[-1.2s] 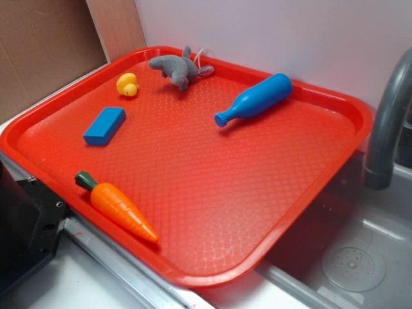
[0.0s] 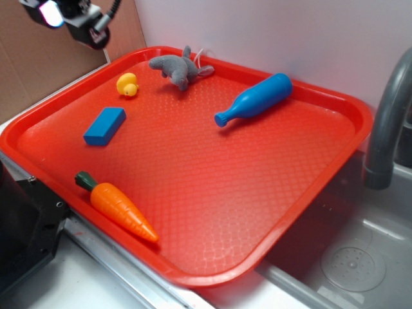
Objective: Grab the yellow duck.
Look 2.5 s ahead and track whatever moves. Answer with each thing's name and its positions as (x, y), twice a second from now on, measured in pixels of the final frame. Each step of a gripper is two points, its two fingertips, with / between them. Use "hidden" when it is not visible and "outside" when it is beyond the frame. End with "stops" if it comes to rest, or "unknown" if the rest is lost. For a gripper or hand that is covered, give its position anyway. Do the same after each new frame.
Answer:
yellow rubber duck: (127, 85) (127, 85) hidden hidden hidden (100, 89)
robot's right gripper: (59, 28)/(97, 42) (84, 48)/(118, 65) (94, 63)/(125, 82) (111, 84)/(137, 102) (118, 86)/(138, 98) (100, 77)/(117, 88)

